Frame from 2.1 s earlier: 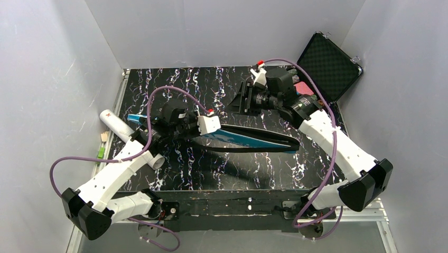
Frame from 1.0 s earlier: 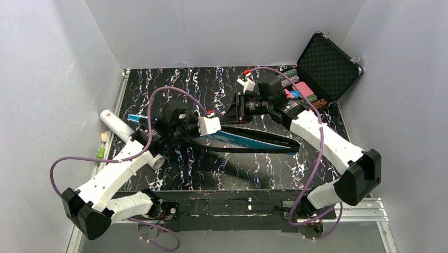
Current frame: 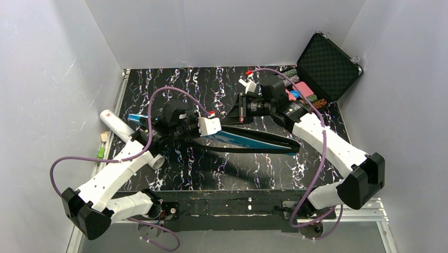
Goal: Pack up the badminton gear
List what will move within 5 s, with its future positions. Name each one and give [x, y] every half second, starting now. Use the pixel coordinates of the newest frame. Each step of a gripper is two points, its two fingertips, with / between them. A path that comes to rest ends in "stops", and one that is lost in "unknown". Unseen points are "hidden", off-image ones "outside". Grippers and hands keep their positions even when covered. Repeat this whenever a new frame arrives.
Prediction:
right gripper: [223, 122]/[222, 124] [235, 124]/[234, 126] [249, 128]/[248, 131] [246, 130]/[251, 133] [229, 130]/[244, 133] [229, 135]/[241, 138] [229, 137]/[239, 139] [228, 138]/[237, 140] [228, 139]/[236, 141] [235, 137]/[246, 143] [240, 136]/[252, 145]

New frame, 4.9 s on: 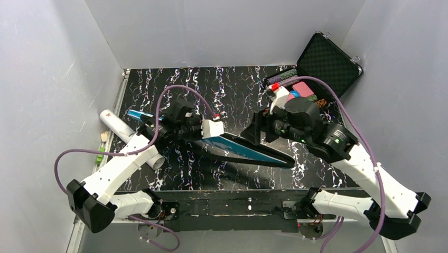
blue racket bag: [206, 139] [195, 132] [195, 136] [193, 145] [194, 148] [194, 149] [192, 152] [191, 157] [201, 152] [199, 153] [197, 154]
white shuttlecock tube: [132, 139] [132, 139] [131, 139] [130, 140] [117, 150] [111, 154] stops
left gripper: [200, 133]/[198, 138] [199, 128]/[199, 133] [201, 134]/[200, 139] [200, 144]/[200, 149] [213, 144]/[214, 150] [227, 146]/[230, 152] [232, 148]/[235, 153] [227, 150]/[228, 156] [221, 135]/[223, 140] stops
right gripper: [241, 134]/[255, 144] [236, 142]/[234, 149] [236, 136]/[236, 142] [245, 138]/[247, 144] [249, 140]/[251, 144] [250, 140]/[253, 144] [247, 140]/[250, 144] [247, 141]/[251, 147] [247, 137]/[248, 145] [244, 135]/[246, 144] [242, 134]/[244, 143]

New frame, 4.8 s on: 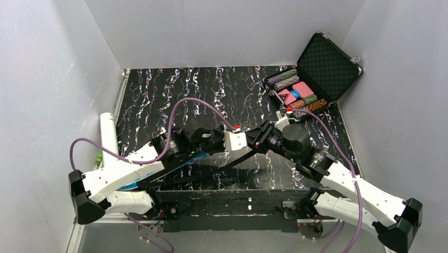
blue racket bag: [197, 154] [197, 154] [197, 154] [198, 154] [201, 153] [207, 150] [212, 149] [214, 148] [213, 147] [215, 133] [211, 125]
left gripper: [221, 136]/[223, 140] [221, 136]/[223, 140] [221, 136]/[223, 140] [221, 136]/[224, 141] [222, 137]/[224, 142] [221, 138]/[223, 143] [221, 139]/[222, 144] [223, 139]/[224, 144] [233, 139]/[234, 144] [236, 134]/[236, 139] [229, 138]/[225, 148]
right gripper: [242, 134]/[244, 143] [241, 135]/[243, 143] [241, 136]/[243, 142] [242, 137]/[243, 140] [249, 136]/[250, 139] [265, 132]/[266, 135] [286, 130]/[286, 132] [306, 130]/[309, 138] [318, 128]/[323, 145] [316, 129]/[319, 146] [308, 130]/[310, 146]

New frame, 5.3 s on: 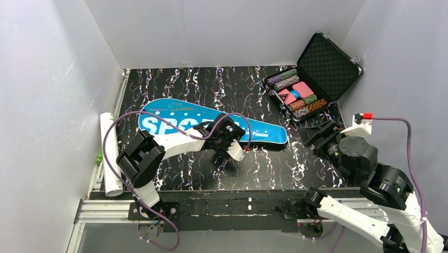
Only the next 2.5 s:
left gripper: [224, 144]/[216, 158] [235, 99]/[218, 113] [165, 71]/[168, 96] [168, 109]/[172, 132] [170, 120]/[172, 141] [170, 121]/[172, 142]
right gripper: [303, 129]/[305, 145] [277, 112]/[282, 126] [279, 95]/[278, 111] [295, 110]/[292, 126] [295, 118]/[292, 131] [299, 119]/[294, 132]

